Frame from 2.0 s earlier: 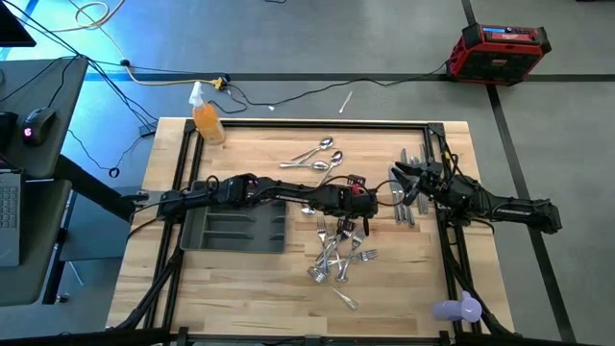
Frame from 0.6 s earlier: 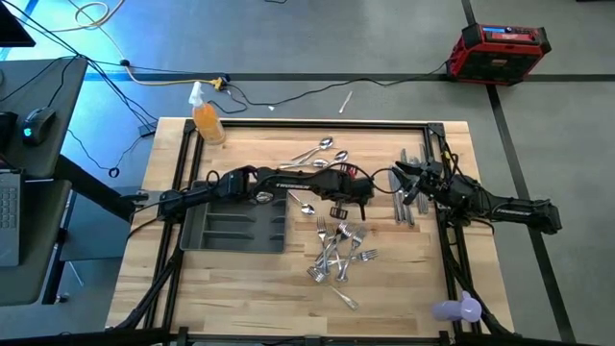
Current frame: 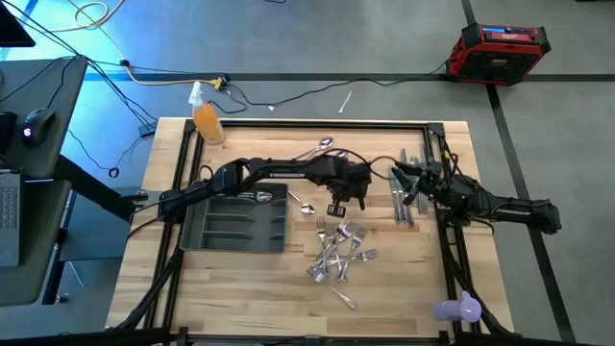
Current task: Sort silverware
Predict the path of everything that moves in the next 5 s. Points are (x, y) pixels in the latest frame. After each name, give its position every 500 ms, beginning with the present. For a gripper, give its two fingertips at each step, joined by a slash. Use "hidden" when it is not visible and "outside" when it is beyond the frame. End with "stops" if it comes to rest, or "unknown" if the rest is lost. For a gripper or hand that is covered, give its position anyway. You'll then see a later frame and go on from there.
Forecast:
metal spoon: hidden (307, 185) (263, 182) (252, 186) (243, 191) stops
robot's left gripper: (348, 193)/(348, 193) (312, 188)/(312, 188) (269, 185)/(269, 185) (252, 192)/(252, 192) (247, 194)/(247, 194) (251, 191)/(251, 192) (249, 174)/(249, 178) (297, 161)/(297, 166) (310, 158)/(310, 164) (310, 158)/(310, 162) (303, 161)/(303, 164)

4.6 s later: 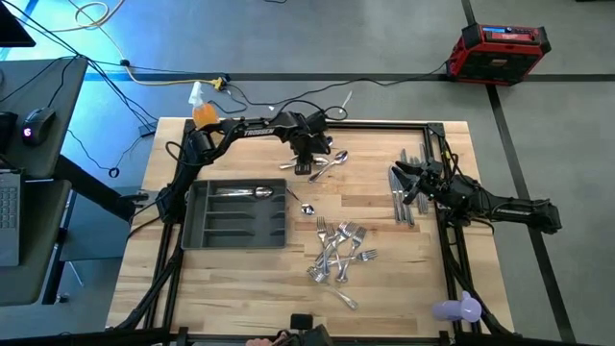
metal spoon: (305, 164) (302, 167) (299, 170) (295, 171) (290, 168) (285, 165) (267, 176) (246, 191) stops
robot's left gripper: (310, 158)/(310, 161) (302, 159)/(302, 163) (303, 161)/(302, 167) (303, 167)/(304, 173) (304, 169)/(304, 169) (300, 161)/(300, 161) (262, 179)/(262, 179) (253, 190)/(253, 191) (249, 178)/(250, 182) (308, 169)/(309, 174) (336, 168)/(337, 175)

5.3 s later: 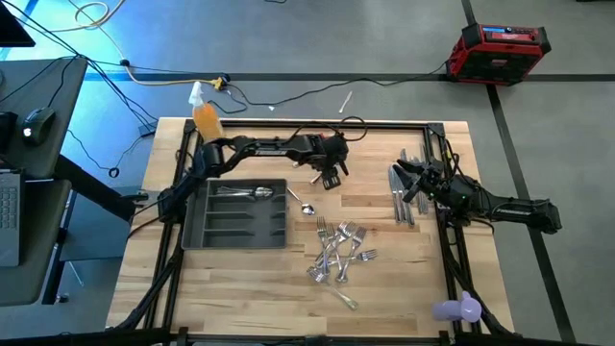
metal spoon: (330, 167) (330, 169) (316, 192) (302, 198) (292, 197) (291, 194) (293, 191) (292, 186) hidden hidden hidden
robot's left gripper: (330, 163)/(333, 171) (329, 170)/(329, 170) (318, 192)/(318, 192) (299, 202)/(299, 202) (298, 198)/(298, 198) (298, 198)/(298, 198) (298, 196)/(298, 196) (287, 179)/(285, 184) (295, 176)/(293, 181) (295, 169)/(295, 170) (297, 176)/(297, 176)
robot's right gripper: (393, 166)/(397, 161) (393, 166)/(397, 162) (382, 188)/(383, 181) (348, 198)/(349, 190) (327, 208)/(326, 201) (317, 208)/(316, 201) (315, 202)/(315, 202) (312, 193)/(312, 193) stops

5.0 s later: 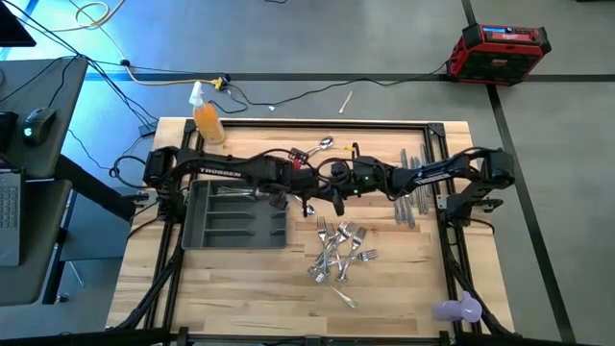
gray cutlery tray: (235, 213) (235, 213) (235, 213) (235, 213) (235, 213) (235, 213) (235, 213) (240, 204) stops
metal spoon: (244, 192) (244, 192) (244, 192) (244, 192) (244, 192) (244, 192) (244, 192) (244, 184) stops
metal spoon: (245, 193) (245, 193) (245, 193) (245, 193) (245, 193) (245, 193) (245, 193) (244, 184) stops
robot's left gripper: (297, 176)/(297, 176) (307, 166)/(304, 173) (304, 171)/(301, 177) (304, 174)/(303, 174) (300, 179)/(300, 179) (279, 179)/(279, 179) (247, 195)/(247, 195) (245, 197)/(245, 197) (250, 181)/(250, 181) (240, 183)/(240, 183) (240, 177)/(240, 180)
robot's right gripper: (311, 194)/(311, 194) (311, 186)/(311, 186) (313, 186)/(313, 186) (313, 187)/(313, 187) (313, 188)/(314, 184) (317, 192)/(321, 184) stops

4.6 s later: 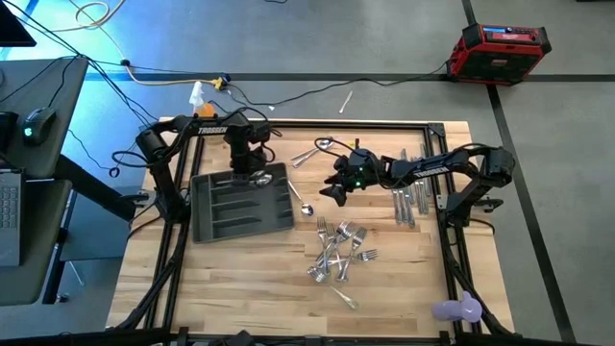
robot's left gripper: (241, 183)/(241, 183) (239, 174)/(239, 178) (286, 161)/(286, 166) (283, 194)/(283, 196) (276, 201)/(276, 202) (296, 187)/(296, 188) (285, 209)/(285, 210) (286, 195)/(286, 196) (277, 184)/(277, 185) (271, 193)/(271, 193) (259, 188)/(259, 189)
robot's right gripper: (319, 192)/(324, 183) (319, 192)/(324, 183) (319, 192)/(324, 183) (319, 193)/(324, 184) (319, 193)/(324, 184) (318, 199)/(321, 187) (316, 199)/(320, 187) (310, 213)/(311, 198) (308, 222)/(306, 208) (308, 213)/(307, 207) (312, 202)/(312, 202)

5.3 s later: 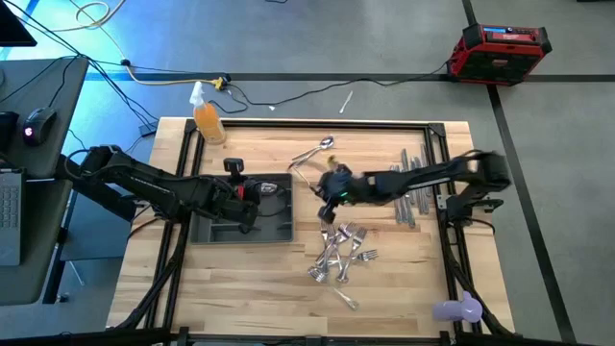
metal spoon: (307, 181) (306, 183) (303, 185) (300, 188) (287, 188) (267, 187) (255, 184) (250, 182) stops
robot's left gripper: (254, 177)/(255, 178) (290, 193)/(290, 197) (307, 185)/(307, 193) (304, 187)/(304, 188) (303, 187)/(303, 187) (278, 182)/(278, 182) (254, 181)/(254, 181) (252, 180)/(252, 180) (250, 181)/(250, 183) (266, 161)/(267, 167) (305, 148)/(307, 155)
robot's right gripper: (316, 194)/(316, 194) (324, 195)/(324, 195) (318, 202)/(318, 202) (318, 202)/(318, 202) (318, 207)/(319, 204) (322, 214)/(322, 205) (322, 212)/(323, 204) (322, 212)/(323, 204) (322, 216)/(324, 207) (322, 214)/(324, 205) (327, 206)/(330, 197)

